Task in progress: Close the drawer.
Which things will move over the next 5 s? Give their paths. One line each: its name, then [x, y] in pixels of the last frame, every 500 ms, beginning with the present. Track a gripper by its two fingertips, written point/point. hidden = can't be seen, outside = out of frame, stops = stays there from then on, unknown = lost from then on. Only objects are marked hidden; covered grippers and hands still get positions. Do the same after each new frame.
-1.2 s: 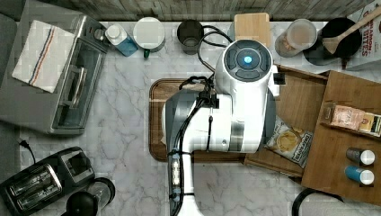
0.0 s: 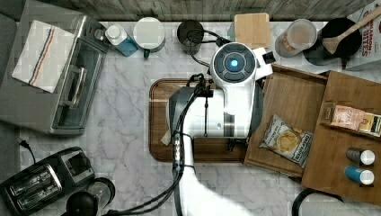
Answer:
wooden drawer: [288, 121] [288, 121] [291, 122] [293, 122] [305, 125] [320, 128] [335, 132] stops
gripper: [232, 82]/[227, 80] [235, 87]/[231, 86] [234, 98]/[230, 97] [242, 100]/[237, 99] [255, 104]/[250, 103] [292, 113]/[287, 112] [300, 115]/[295, 113] stops

